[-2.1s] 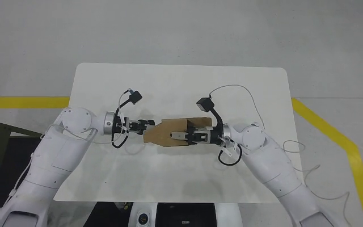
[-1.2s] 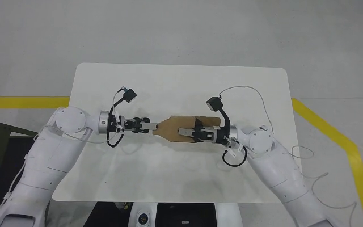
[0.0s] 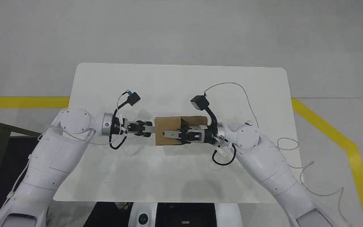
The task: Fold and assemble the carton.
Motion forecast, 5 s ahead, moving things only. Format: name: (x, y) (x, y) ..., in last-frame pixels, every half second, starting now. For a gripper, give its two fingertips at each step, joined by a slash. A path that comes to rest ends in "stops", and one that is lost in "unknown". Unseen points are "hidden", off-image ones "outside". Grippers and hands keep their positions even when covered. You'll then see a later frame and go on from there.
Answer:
robot's left gripper: (152, 130)/(160, 131) (154, 130)/(161, 130) (145, 109)/(150, 118) (138, 109)/(145, 136) (142, 117)/(148, 152) (147, 116)/(151, 150) (155, 111)/(159, 144) (162, 108)/(165, 141) stops
robot's right gripper: (163, 134)/(163, 134) (164, 133)/(163, 133) (164, 131)/(164, 131) (161, 126)/(162, 126) (163, 124)/(167, 127) (170, 126)/(175, 127) (183, 133)/(183, 133) (184, 146)/(184, 146) (179, 135)/(180, 135) (177, 132)/(177, 132) (170, 133)/(170, 133)

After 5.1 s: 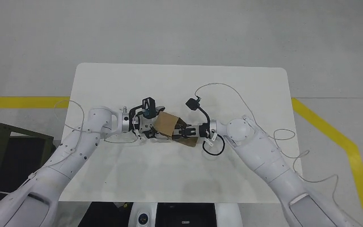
brown cardboard carton: (172, 127) (173, 125) (172, 125) (170, 126) (171, 126) (171, 126) (171, 126) (169, 126) (165, 126) stops
robot's right gripper: (170, 132)/(170, 132) (183, 126)/(183, 126) (176, 127)/(176, 127) (168, 129)/(168, 129) (180, 127)/(180, 127) (193, 132)/(198, 132) (191, 132)/(197, 133) (180, 132)/(186, 133) (171, 130)/(176, 130) stops

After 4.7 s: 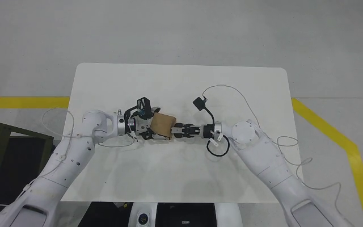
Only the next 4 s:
robot's left gripper: (160, 109)/(165, 141) (159, 109)/(165, 140) (160, 109)/(165, 141) (159, 110)/(165, 141) (159, 110)/(165, 141) (147, 100)/(156, 130) (124, 83)/(138, 107) (110, 70)/(128, 91) (109, 69)/(127, 90)
robot's right gripper: (170, 130)/(173, 131) (172, 130)/(175, 130) (173, 130)/(175, 130) (170, 129)/(172, 128) (169, 129)/(173, 129) (182, 123)/(187, 118) (212, 108)/(226, 88) (236, 89)/(262, 69) (239, 86)/(268, 65)

